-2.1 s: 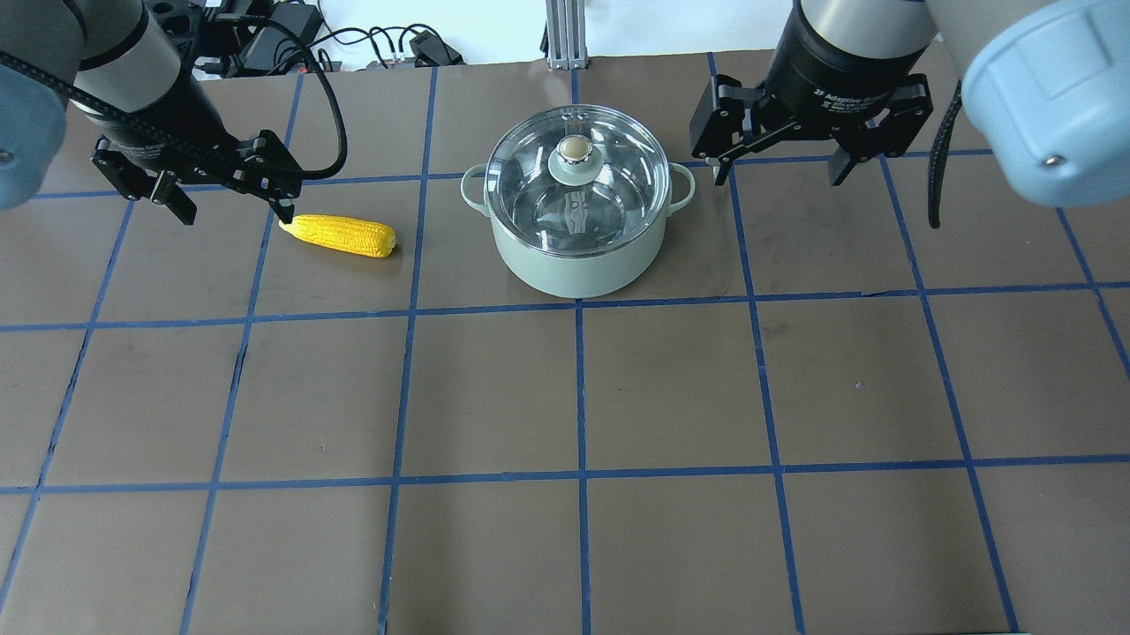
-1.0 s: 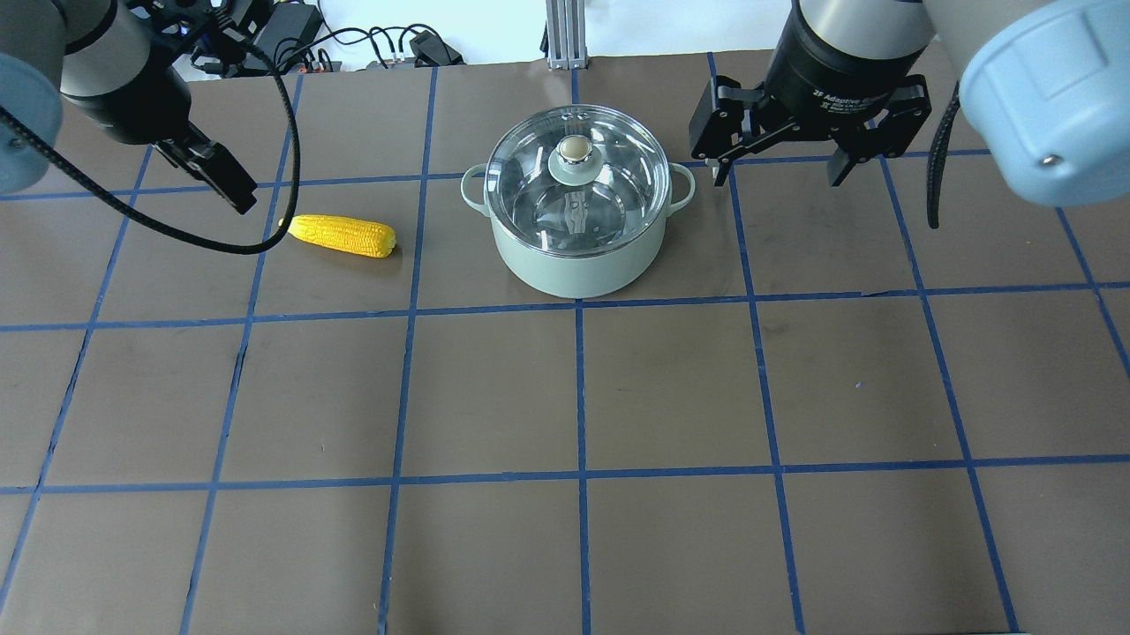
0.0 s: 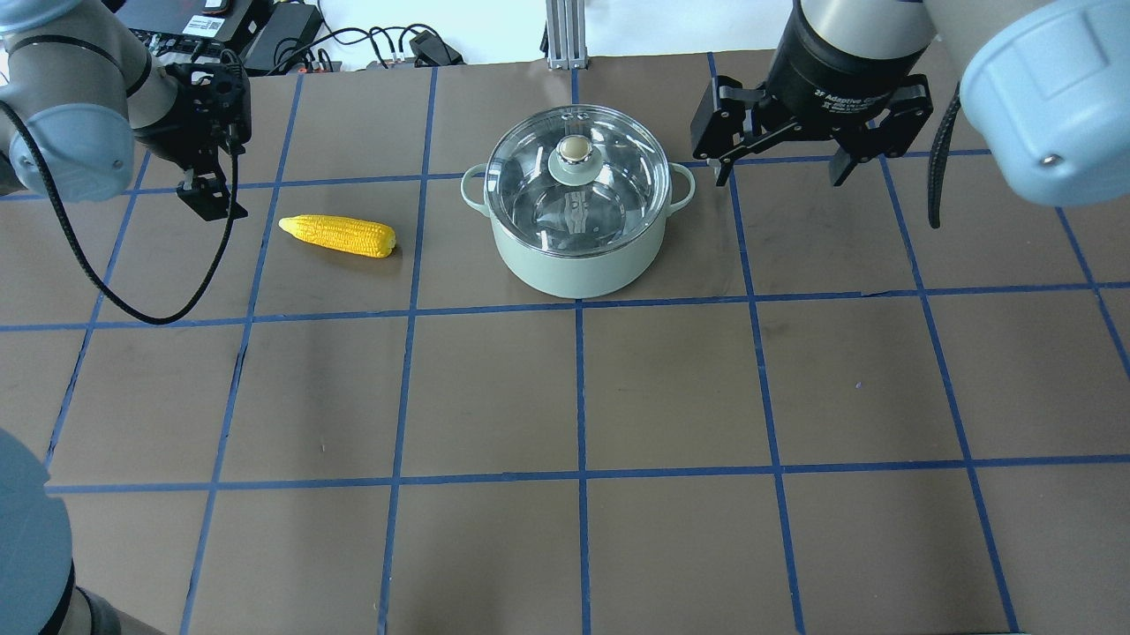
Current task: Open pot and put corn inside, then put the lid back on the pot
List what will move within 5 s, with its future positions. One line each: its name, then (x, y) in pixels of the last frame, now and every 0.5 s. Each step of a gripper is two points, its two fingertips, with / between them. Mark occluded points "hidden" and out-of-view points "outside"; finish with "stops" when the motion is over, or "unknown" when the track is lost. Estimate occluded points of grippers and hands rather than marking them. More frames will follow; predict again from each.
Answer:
yellow corn cob: (341, 235) (341, 235) (341, 235) (341, 235) (341, 231) (341, 221) (338, 208) (322, 182) (305, 155) stops
robot's left gripper: (237, 156)/(240, 214) (295, 172)/(282, 227) (323, 186)/(306, 238) (335, 201)/(319, 251) (340, 206)/(324, 253) (336, 210)/(330, 233) (302, 176)/(297, 201) (259, 147)/(260, 168) (275, 137)/(283, 157) (284, 142)/(294, 161) (287, 147)/(297, 164)
robot's right gripper: (724, 177)/(829, 178) (726, 177)/(831, 177) (726, 176)/(831, 177) (727, 177)/(831, 178) (724, 178)/(829, 179) (726, 178)/(831, 179) (724, 180)/(829, 181) (706, 159)/(805, 154) (650, 99)/(735, 95) (555, 130)/(626, 134) (540, 151)/(604, 150)

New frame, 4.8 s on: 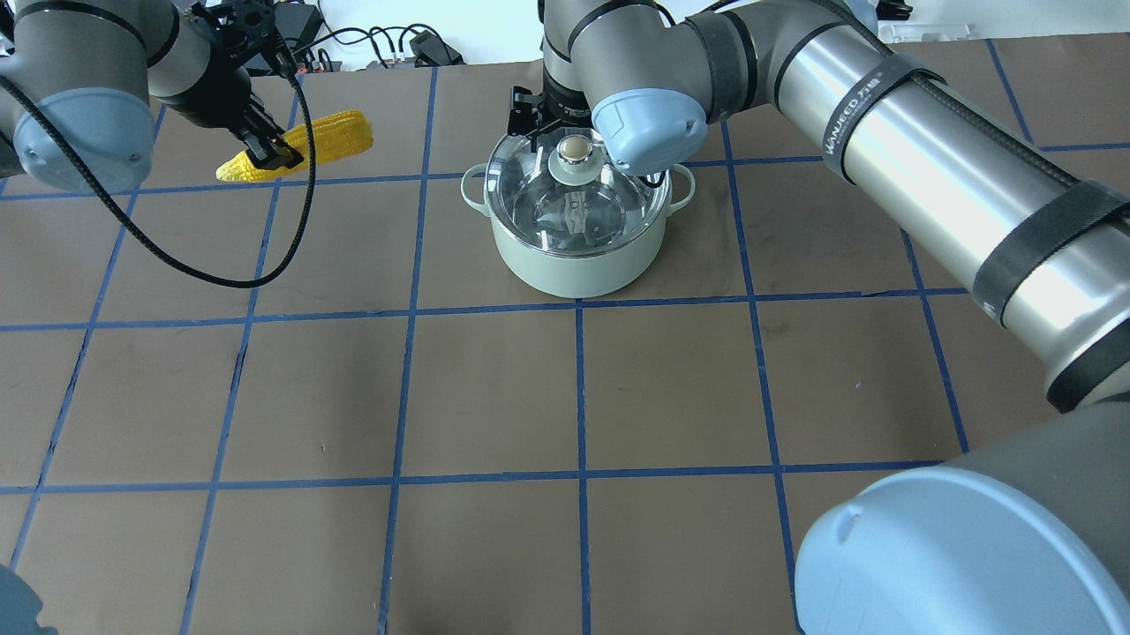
yellow corn cob: (300, 146) (301, 150) (303, 151) (321, 142) (372, 128) (449, 120) (560, 145) (588, 161) (591, 164) (588, 207) (587, 208)
glass pot lid: (577, 178) (577, 178) (578, 177) (597, 162) (674, 155) (774, 164) (805, 180) (807, 178) (807, 178) (797, 170) (717, 171)
robot's left gripper: (286, 145)/(296, 163) (288, 148)/(298, 166) (290, 148)/(300, 165) (302, 139)/(312, 157) (362, 123)/(373, 143) (455, 116)/(464, 138) (553, 142)/(559, 163) (576, 157)/(582, 178) (567, 142)/(584, 187) (524, 127)/(560, 182) (395, 109)/(452, 146)
robot's right gripper: (540, 145)/(609, 149) (543, 157)/(603, 153) (555, 161)/(596, 157) (570, 137)/(607, 133) (647, 122)/(689, 114) (762, 138)/(808, 127) (780, 149)/(827, 138) (781, 148)/(829, 137) (780, 147)/(828, 136) (773, 140)/(820, 130) (689, 119)/(732, 114)

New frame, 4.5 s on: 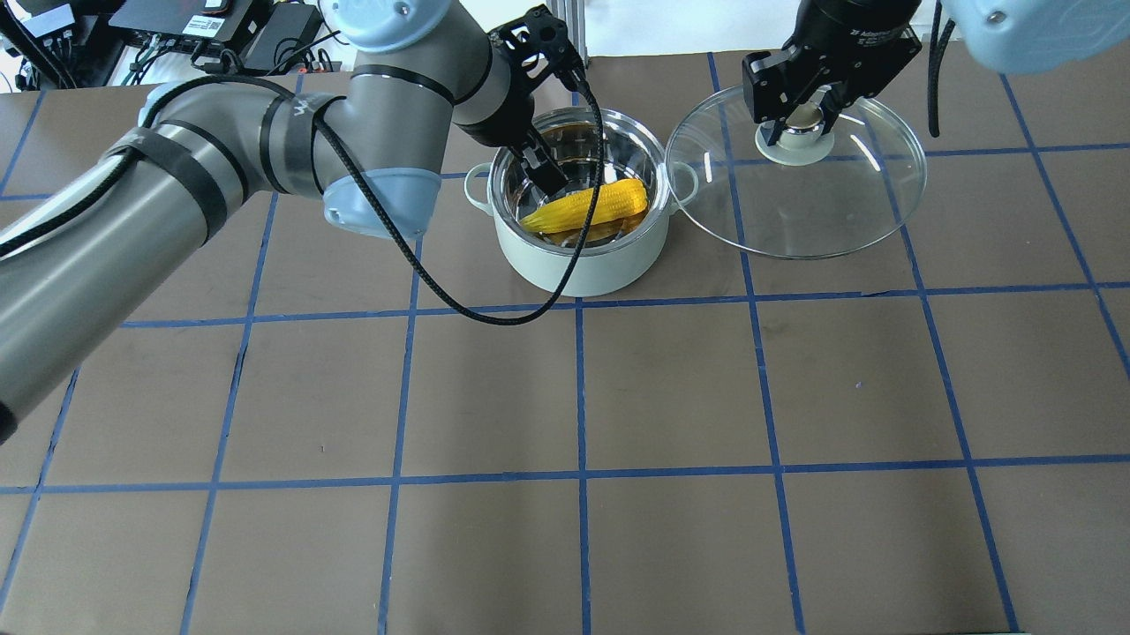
glass pot lid: (796, 169) (715, 171) (634, 172) (578, 173) stops
robot's left gripper: (523, 127)/(559, 182) (391, 110)/(449, 146) (290, 132)/(366, 156) (247, 162)/(331, 178) (239, 168)/(325, 182) (245, 186)/(330, 200) (248, 195)/(333, 206) stops
robot's right gripper: (772, 139)/(819, 130) (685, 120)/(728, 114) (576, 143)/(615, 143) (560, 149)/(598, 148) (558, 150)/(594, 148) (560, 153)/(596, 151) stops

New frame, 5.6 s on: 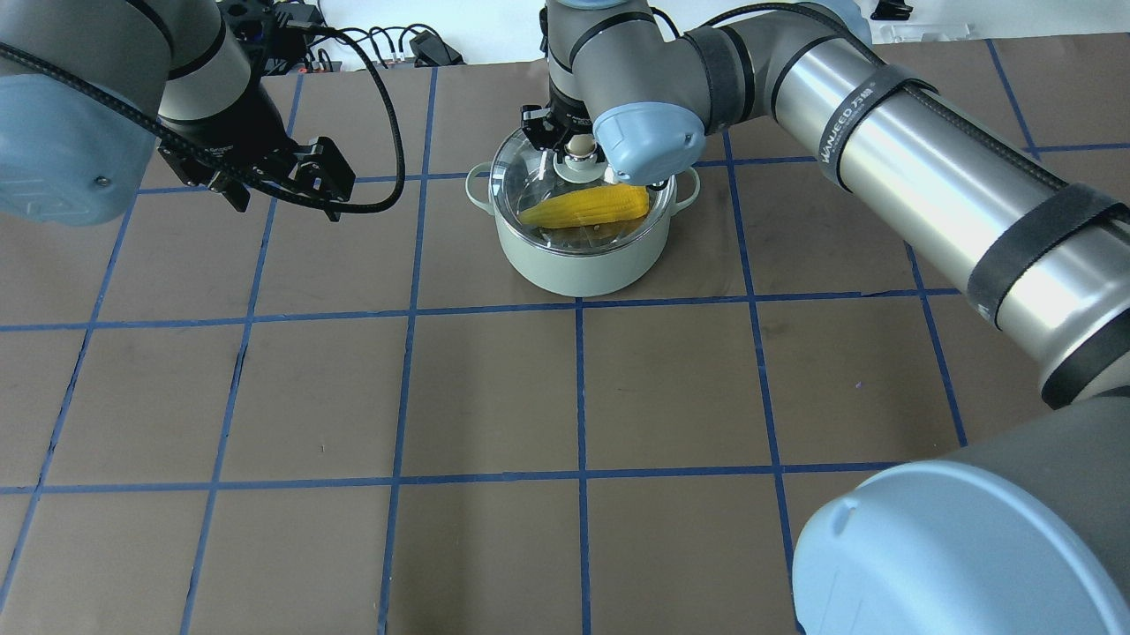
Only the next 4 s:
robot's left gripper: (250, 207)/(335, 215) (247, 209)/(332, 218) (245, 215)/(330, 224) (229, 219)/(315, 227) (227, 220)/(313, 227) (223, 219)/(310, 226) (233, 218)/(319, 222) (225, 223)/(315, 225) (202, 234)/(298, 236)
robot's right gripper: (565, 157)/(601, 156) (564, 156)/(600, 155) (564, 158)/(600, 156) (562, 161)/(603, 160) (554, 150)/(626, 147) (660, 176)/(746, 173) (716, 200)/(815, 197) (719, 198)/(820, 193) (723, 196)/(823, 188)

